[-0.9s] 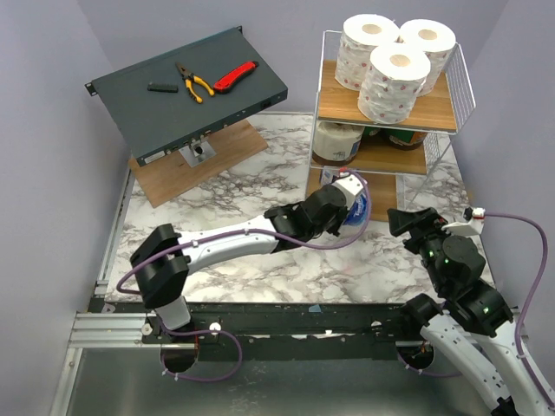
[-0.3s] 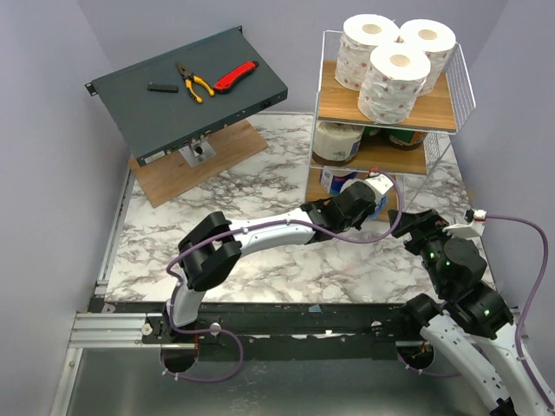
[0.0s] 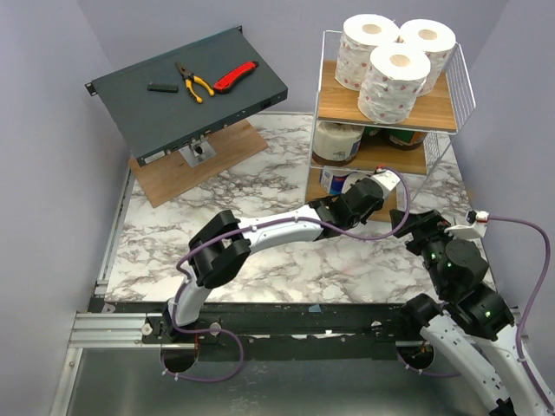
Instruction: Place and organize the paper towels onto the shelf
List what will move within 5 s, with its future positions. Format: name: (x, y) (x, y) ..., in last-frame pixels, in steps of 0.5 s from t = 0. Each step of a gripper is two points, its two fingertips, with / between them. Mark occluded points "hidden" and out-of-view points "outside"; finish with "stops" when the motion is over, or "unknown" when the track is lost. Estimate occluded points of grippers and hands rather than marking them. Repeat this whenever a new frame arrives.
blue-wrapped paper roll: (361, 192) (359, 192) hidden (379, 192) (378, 192) (377, 192) (377, 192) (377, 192) (378, 191) (378, 190) (377, 186)
robot's left gripper: (365, 201)/(366, 202) (360, 201)/(365, 206) (356, 194)/(371, 208) (352, 195)/(365, 205) (363, 215)/(365, 216) (374, 211)/(375, 211) (334, 231)/(336, 233) (291, 232)/(293, 233) (274, 236)/(278, 237) (271, 238)/(274, 239) (269, 240)/(272, 241)
robot's right gripper: (394, 209)/(411, 222) (397, 209)/(415, 222) (398, 209)/(415, 222) (398, 208)/(415, 222) (400, 209)/(417, 222) (400, 209)/(417, 222) (381, 215)/(402, 230) (367, 214)/(387, 228) (363, 206)/(383, 220) (359, 197)/(380, 211) (356, 190)/(378, 203)

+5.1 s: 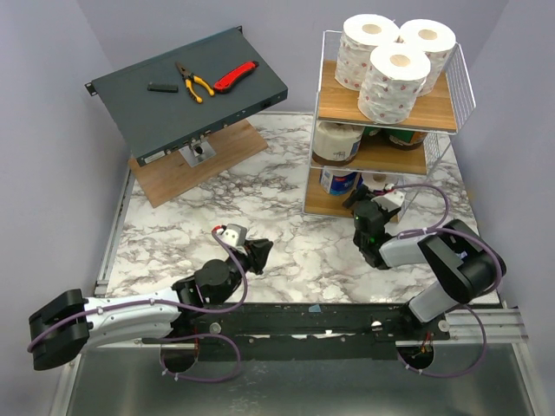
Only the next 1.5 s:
robot's left gripper: (268, 240)/(272, 241) (265, 241)/(273, 244) (252, 243)/(278, 249) (245, 243)/(274, 240)
robot's right gripper: (356, 190)/(377, 202) (355, 183)/(378, 196) (345, 195)/(369, 205) (343, 214)/(366, 223)

